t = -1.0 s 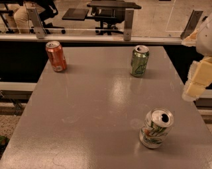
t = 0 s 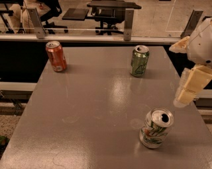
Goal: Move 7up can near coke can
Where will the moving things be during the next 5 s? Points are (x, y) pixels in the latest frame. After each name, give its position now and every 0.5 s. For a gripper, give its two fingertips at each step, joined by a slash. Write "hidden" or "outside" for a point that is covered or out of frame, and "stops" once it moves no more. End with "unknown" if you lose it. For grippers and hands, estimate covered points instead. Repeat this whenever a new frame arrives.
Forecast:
white 7up can: (156, 128) (156, 128) (156, 128) (156, 128) (156, 128) (155, 127) (153, 123) (149, 115) (136, 97) (117, 81) (99, 69)
robot gripper: (170, 49)/(177, 105) (164, 57)/(179, 115) (159, 65)/(181, 125) (151, 73)/(174, 138) (146, 80)/(172, 146) (143, 89)/(167, 148) (142, 106)/(155, 137) (140, 99)/(149, 126) (128, 81)/(134, 105) (111, 64)/(112, 86) (95, 54)/(92, 73)

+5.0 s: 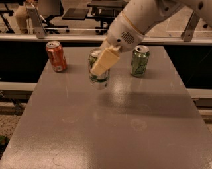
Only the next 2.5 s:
white 7up can: (99, 69) (85, 65) (76, 64) (71, 64) (66, 64) (66, 65)
robot gripper: (95, 54)/(92, 73) (81, 52)/(76, 68) (73, 52)/(67, 67) (68, 52)/(62, 67) (63, 52)/(56, 67) (63, 53)/(56, 68)

